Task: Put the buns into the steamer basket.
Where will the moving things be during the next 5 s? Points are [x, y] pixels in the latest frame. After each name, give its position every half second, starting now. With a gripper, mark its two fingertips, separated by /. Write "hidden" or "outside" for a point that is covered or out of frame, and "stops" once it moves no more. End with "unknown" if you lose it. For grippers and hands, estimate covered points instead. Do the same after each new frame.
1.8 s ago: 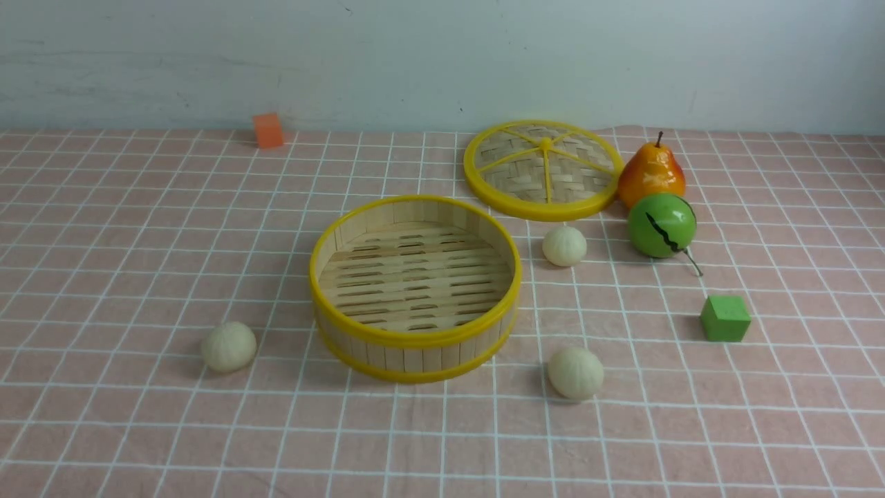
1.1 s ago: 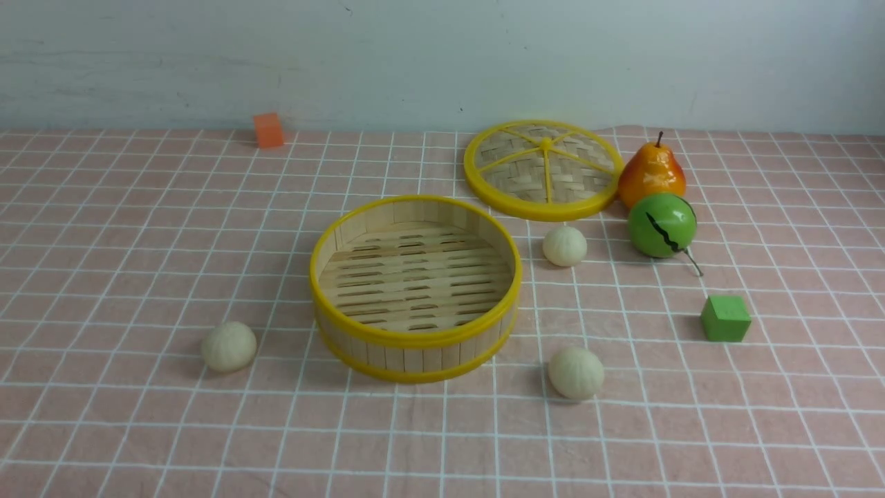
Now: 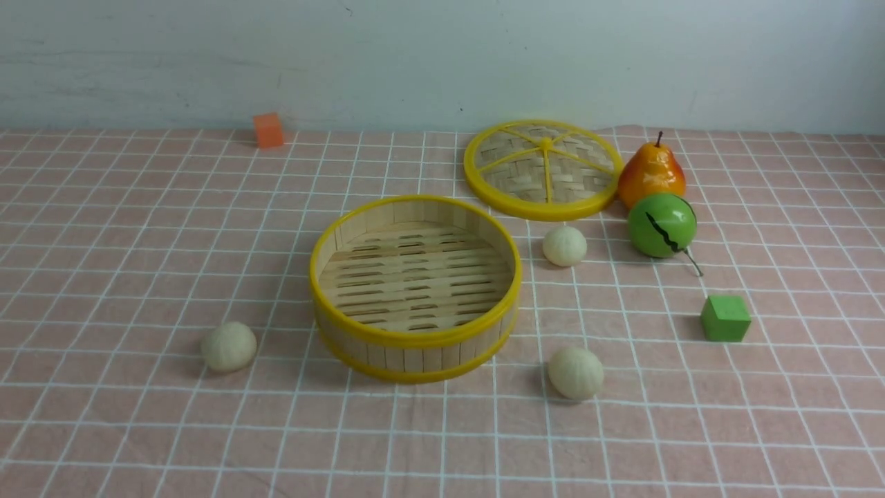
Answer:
white bun: [230, 346] [230, 346] [230, 346] [230, 342] [305, 264] [354, 253] [354, 279] stops
white bun: [575, 372] [575, 372] [575, 372] [575, 372] [575, 372] [575, 372] [575, 372] [579, 371] [533, 342] [440, 307] [430, 302]
robot's left gripper: outside [194, 303]/[195, 303] [196, 299]/[232, 295] [222, 331]/[244, 329] [311, 168]/[312, 168] [348, 272]/[374, 274] [245, 144]/[293, 143] outside outside outside outside
robot's right gripper: outside [804, 404]/[804, 404] [759, 455]/[760, 455] [740, 447]/[742, 446] [731, 436]/[735, 434] [731, 451]/[739, 448] [616, 383]/[650, 368] [560, 371]/[590, 355] [565, 292]/[568, 290] [431, 301]/[438, 291] [450, 191]/[493, 150]

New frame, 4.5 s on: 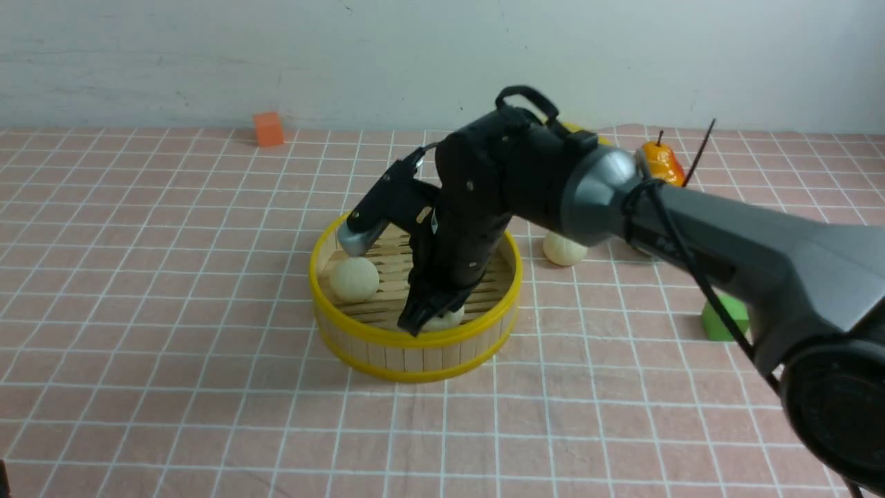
white bun: [564, 245] [564, 245] [564, 245] [505, 249] [446, 252] [432, 255] stops
robot's left gripper: outside outside [1, 462]/[1, 462] [1, 462]/[1, 462] [3, 456]/[3, 456] stops
robot's right gripper: [431, 301]/[438, 291] [450, 191]/[493, 150] [558, 240]/[593, 226] [565, 242]/[569, 240] [436, 217]/[439, 214] [418, 213]/[462, 183] outside [730, 381]/[731, 381] outside outside outside

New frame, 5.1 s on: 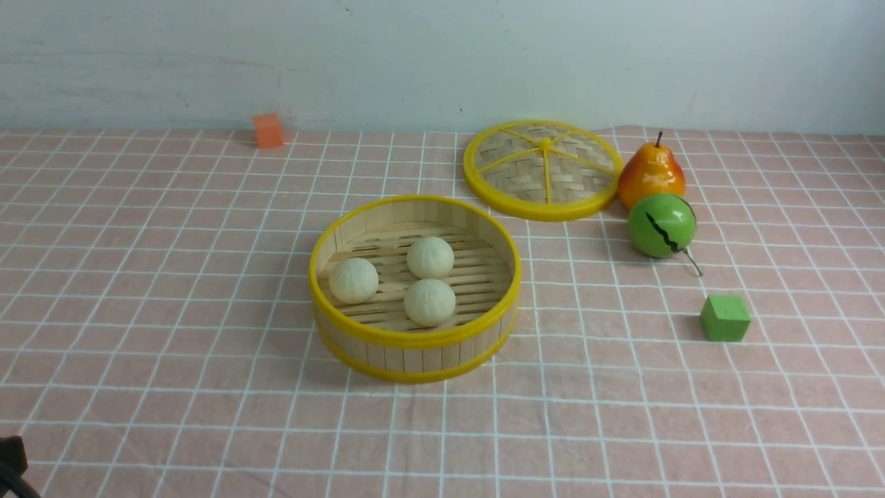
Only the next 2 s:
robot's left gripper: outside/[10, 456] outside outside stops

